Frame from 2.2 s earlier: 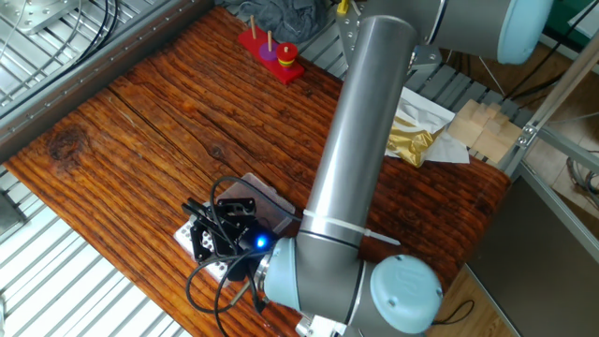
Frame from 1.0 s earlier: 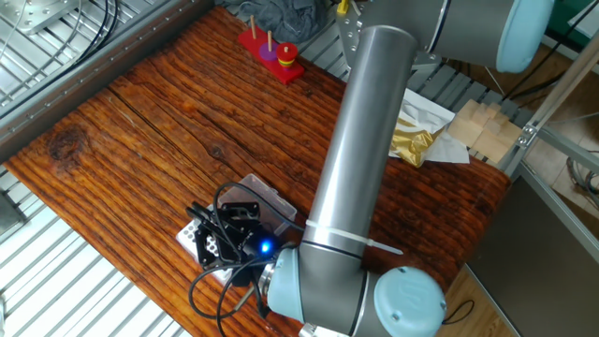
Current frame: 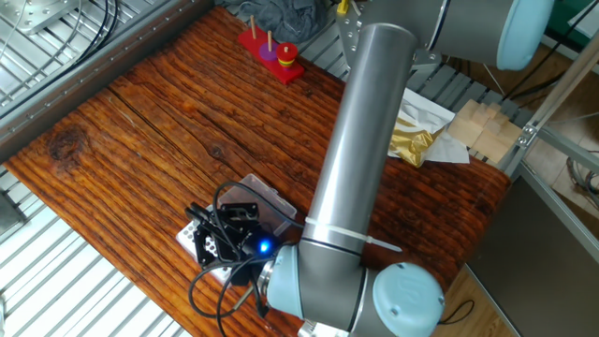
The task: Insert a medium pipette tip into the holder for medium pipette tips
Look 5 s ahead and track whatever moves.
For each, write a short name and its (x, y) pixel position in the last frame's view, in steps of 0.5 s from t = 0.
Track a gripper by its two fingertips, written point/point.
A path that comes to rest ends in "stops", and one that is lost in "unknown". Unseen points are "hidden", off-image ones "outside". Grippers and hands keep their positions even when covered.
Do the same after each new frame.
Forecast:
gripper: (189, 204)/(189, 204) (187, 202)/(186, 202) (185, 200)/(185, 201) (185, 203)/(182, 206) (192, 203)/(176, 218) (186, 203)/(169, 222) (179, 202)/(162, 221) (165, 197)/(146, 218) (156, 203)/(139, 220) (158, 208)/(143, 221) (170, 214)/(157, 223)

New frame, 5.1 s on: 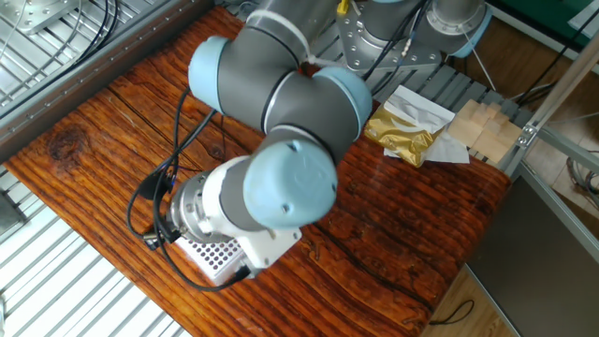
gripper: (174, 217)/(162, 225) (191, 223)/(181, 229) (213, 229)/(203, 234) (233, 240)/(225, 243) (241, 246)/(237, 247) (252, 251)/(252, 251) (252, 266)/(251, 266) (260, 287)/(259, 287) (273, 297)/(272, 297) (277, 287)/(276, 287) (278, 277)/(278, 278)

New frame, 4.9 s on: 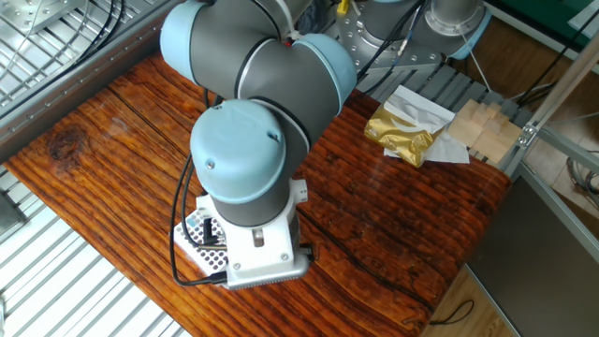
gripper: (279, 278)/(278, 279) (279, 271)/(279, 271) (280, 267)/(279, 267) (277, 266)/(276, 266) (278, 269)/(278, 269) (286, 270)/(285, 270) (290, 275)/(290, 275) (296, 284)/(295, 284) (302, 291)/(301, 291) (309, 297)/(308, 297) (311, 299)/(310, 299)

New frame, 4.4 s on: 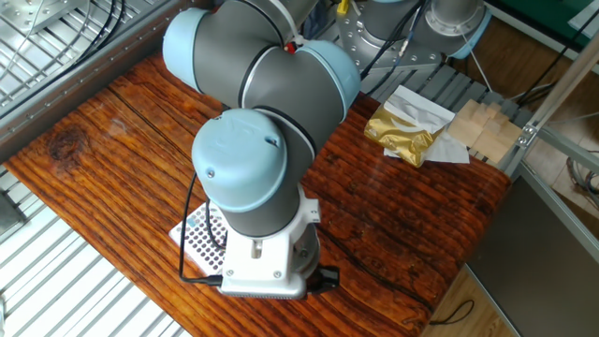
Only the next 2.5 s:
gripper: (307, 295)/(306, 295) (311, 300)/(310, 300) (316, 298)/(315, 298) (324, 297)/(323, 297) (323, 288)/(323, 288) (323, 287)/(322, 287)

